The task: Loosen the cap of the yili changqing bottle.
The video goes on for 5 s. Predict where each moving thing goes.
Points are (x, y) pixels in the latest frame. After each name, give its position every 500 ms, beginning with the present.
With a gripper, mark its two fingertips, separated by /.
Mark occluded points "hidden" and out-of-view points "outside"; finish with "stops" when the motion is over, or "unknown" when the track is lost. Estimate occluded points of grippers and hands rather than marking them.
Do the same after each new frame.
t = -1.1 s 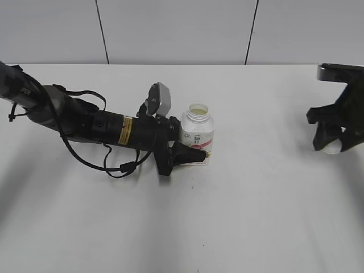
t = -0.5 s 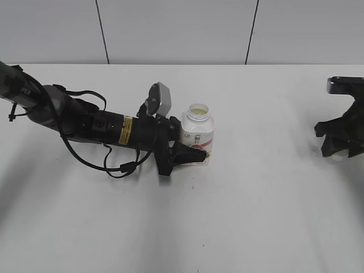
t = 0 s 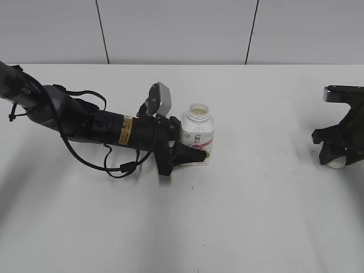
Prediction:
robot's left gripper: (203, 143)/(206, 157) (203, 143)/(205, 157) (203, 143)/(205, 157) (201, 135)/(207, 154) (203, 130)/(208, 150) (208, 113)/(212, 133) (211, 95)/(215, 117) (185, 42)/(197, 63) (74, 16)/(101, 30) (72, 63)/(102, 67) (48, 91)/(82, 93)
robot's right gripper: (323, 162)/(342, 162) (317, 161)/(344, 162) (316, 158)/(345, 159) (314, 144)/(343, 148) (314, 145)/(343, 148) (314, 146)/(343, 150) (314, 136)/(343, 140) (319, 104)/(349, 109) (328, 99)/(358, 103) (335, 113)/outside (341, 119)/outside

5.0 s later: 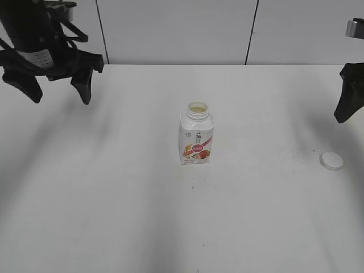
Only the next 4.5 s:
robot's left gripper: (48, 91)/(82, 93) (37, 95)/(71, 95) outside/(7, 141) outside outside stops
robot's right gripper: (341, 119)/outside (346, 110)/outside outside outside outside outside stops

